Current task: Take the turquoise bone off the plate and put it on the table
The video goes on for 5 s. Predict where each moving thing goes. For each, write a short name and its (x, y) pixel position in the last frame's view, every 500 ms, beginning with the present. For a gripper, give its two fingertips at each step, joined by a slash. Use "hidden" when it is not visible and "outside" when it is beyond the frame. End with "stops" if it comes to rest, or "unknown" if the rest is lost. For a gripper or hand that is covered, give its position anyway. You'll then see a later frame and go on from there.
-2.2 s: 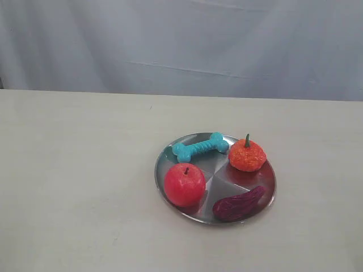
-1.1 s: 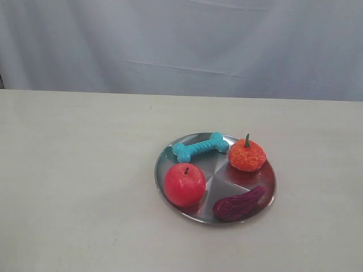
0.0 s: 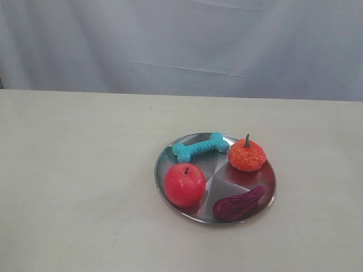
robot's right gripper: outside (310, 2)/(310, 2) (269, 22)/(269, 22) (247, 75)/(247, 75) (227, 102)/(227, 102) (220, 95)/(220, 95) (215, 116)/(215, 115) (205, 141)/(210, 126) (199, 148)/(202, 130) (194, 149)/(198, 132) (194, 151)/(197, 134)

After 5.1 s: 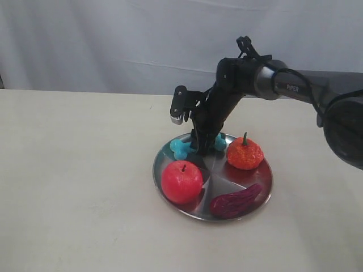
turquoise toy bone: (198, 146) (199, 147) (199, 146) (201, 109) (202, 71) (306, 47) (312, 89) (312, 125) (300, 143) (298, 152) (297, 159)
round metal plate: (213, 177) (213, 177) (204, 178) (200, 177) (197, 176) stops
red apple: (181, 182) (182, 183) (162, 172) (167, 158) (172, 144) (167, 147) (166, 149) (167, 149) (165, 149) (161, 151) (160, 152)
orange toy pumpkin: (245, 154) (245, 154) (240, 161) (238, 162) stops
purple sweet potato: (235, 202) (235, 203) (213, 205) (206, 204) (200, 203) stops
robot's right gripper: (194, 151)/(197, 135) (196, 158)/(199, 142) (195, 152)/(198, 140) (191, 139)/(197, 129) (197, 73)/(210, 65) (295, 46)/(314, 42) (316, 77)/(334, 75) (304, 125)/(321, 123) (291, 141)/(307, 139) (289, 149)/(304, 147) (288, 158)/(303, 157)

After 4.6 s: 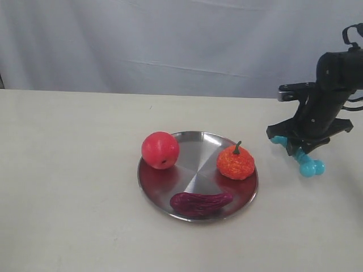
turquoise toy bone: (297, 154) (297, 160) (294, 163) stops
robot's right gripper: (289, 151)/(304, 150) (288, 159)/(304, 157) (286, 161)/(307, 159) (303, 112)/(321, 110) (327, 89)/(327, 89) outside outside outside outside outside outside

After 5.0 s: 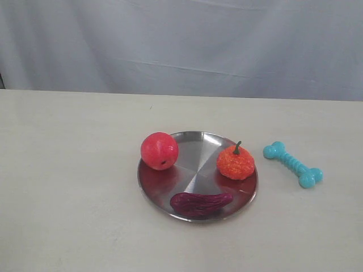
robot's right gripper: outside outside outside outside (362, 245)/(362, 245) outside stops

